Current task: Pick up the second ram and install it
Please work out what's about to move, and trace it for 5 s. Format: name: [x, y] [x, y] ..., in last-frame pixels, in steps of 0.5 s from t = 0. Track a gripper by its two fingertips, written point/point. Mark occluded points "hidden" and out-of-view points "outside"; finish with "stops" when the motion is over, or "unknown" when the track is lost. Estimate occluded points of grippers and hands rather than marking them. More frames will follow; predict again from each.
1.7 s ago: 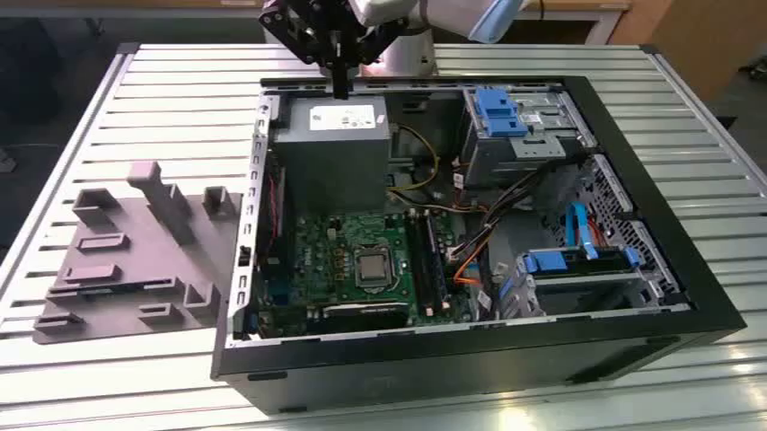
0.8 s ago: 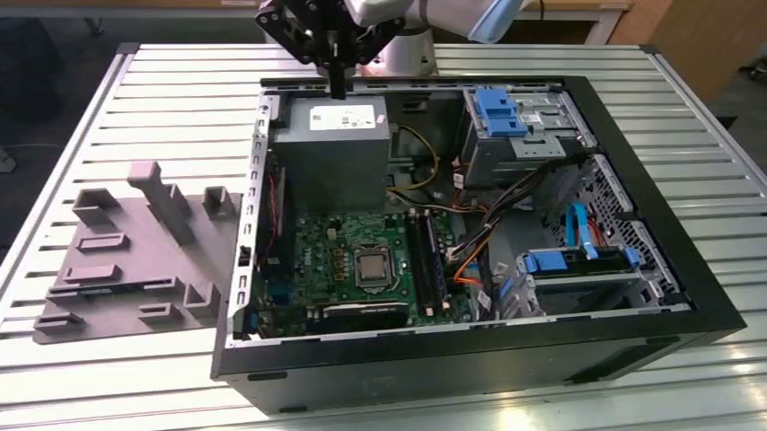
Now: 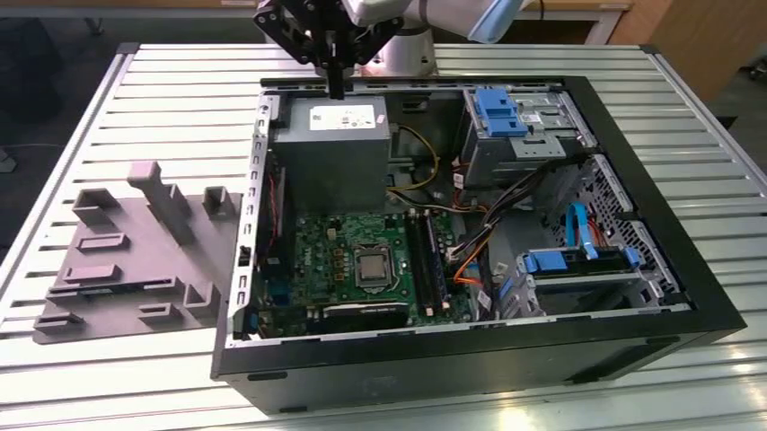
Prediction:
gripper: [339, 97]/[339, 97] [338, 97]/[338, 97] [337, 97]/[337, 97] [335, 97]/[334, 97] [334, 97]/[333, 97] [332, 98]/[331, 98] [329, 98]/[329, 98] [322, 98]/[321, 98] [308, 98]/[308, 98] [305, 98]/[305, 98] [302, 98]/[301, 98]

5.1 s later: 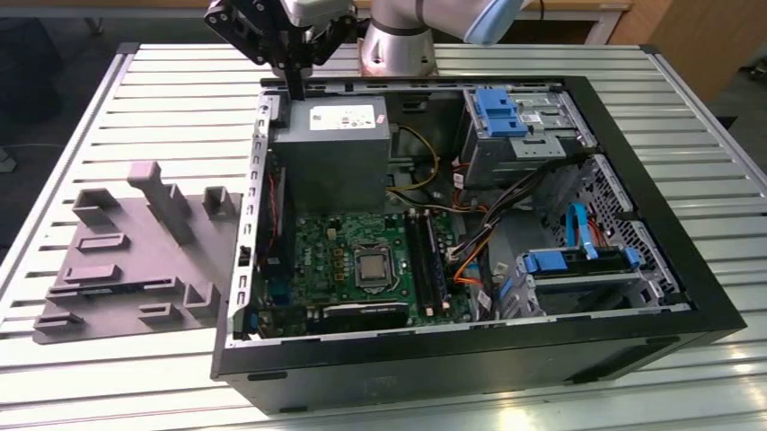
gripper: [301, 98]/[301, 98] [298, 98]/[297, 98] [295, 98]/[294, 98] [292, 99]/[292, 99] [289, 99]/[288, 99] [287, 99]/[287, 99] [285, 99]/[285, 99] [283, 99]/[283, 99] stops

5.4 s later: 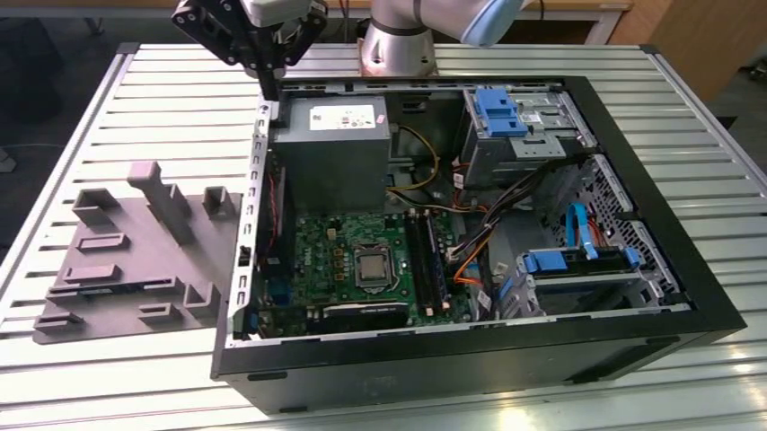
gripper: [277, 99]/[276, 99] [273, 99]/[273, 99] [271, 99]/[270, 99] [268, 99]/[267, 99] [264, 99]/[264, 99] [261, 99]/[261, 99] [258, 100]/[257, 100] [255, 100]/[254, 100] [251, 100]/[250, 100] stops

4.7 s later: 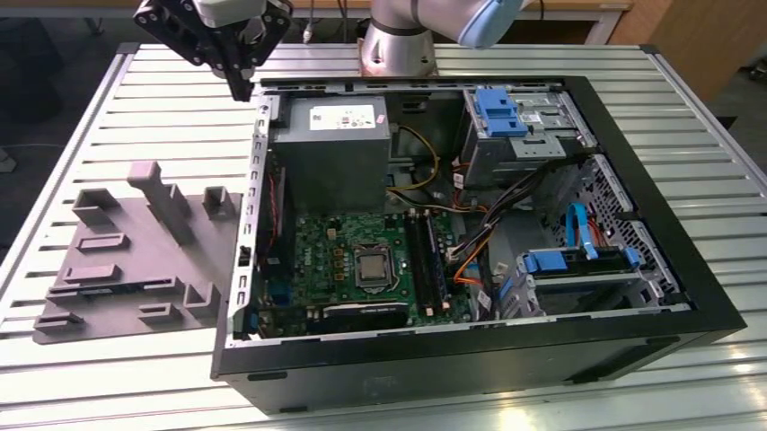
gripper: [247, 100]/[247, 100] [244, 100]/[244, 100] [241, 100]/[241, 100] [238, 100]/[238, 100] [235, 100]/[235, 100] [232, 100]/[232, 100] [231, 100]/[230, 100] [228, 100]/[227, 100] [225, 100]/[225, 100] [222, 101]/[221, 101] [219, 101]/[218, 101]

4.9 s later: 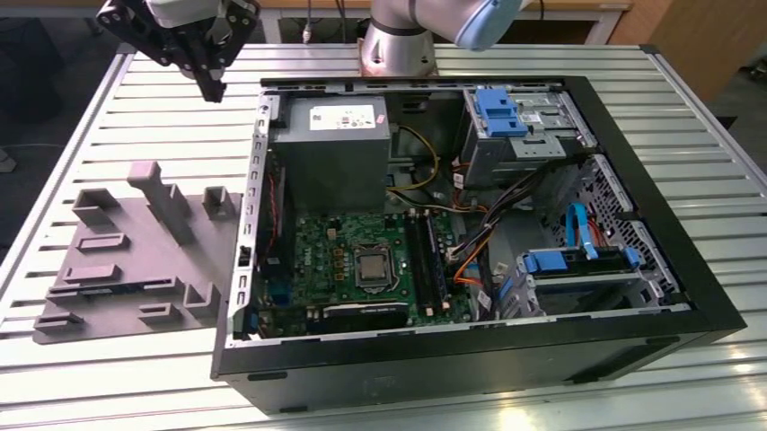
gripper: [220, 101]/[219, 101] [215, 101]/[215, 101] [211, 101]/[211, 101] [206, 101]/[206, 101] [202, 101]/[202, 101] [198, 101]/[198, 101] [194, 101]/[194, 101] [191, 101]/[190, 101] [187, 102]/[186, 102] [183, 102]/[182, 102] [179, 102]/[178, 102]

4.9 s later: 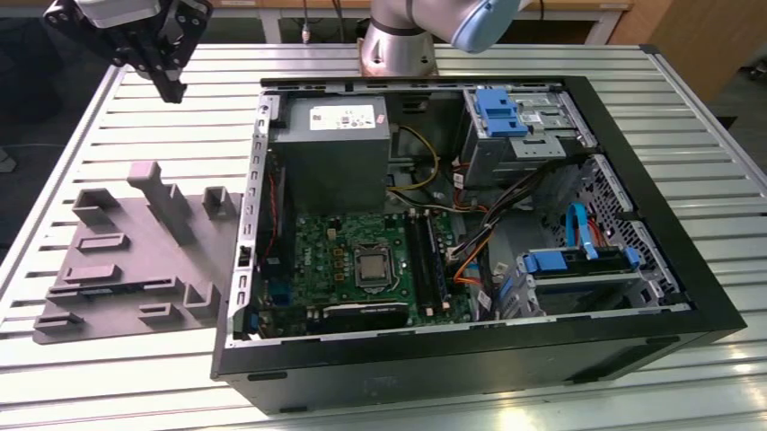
gripper: [180, 102]/[179, 102] [176, 102]/[175, 102] [172, 102]/[171, 102] [168, 102]/[168, 102] [165, 103]/[165, 103] [163, 104]/[163, 104] [161, 104]/[161, 104] [159, 104]/[158, 104] [157, 105]/[156, 105] stops

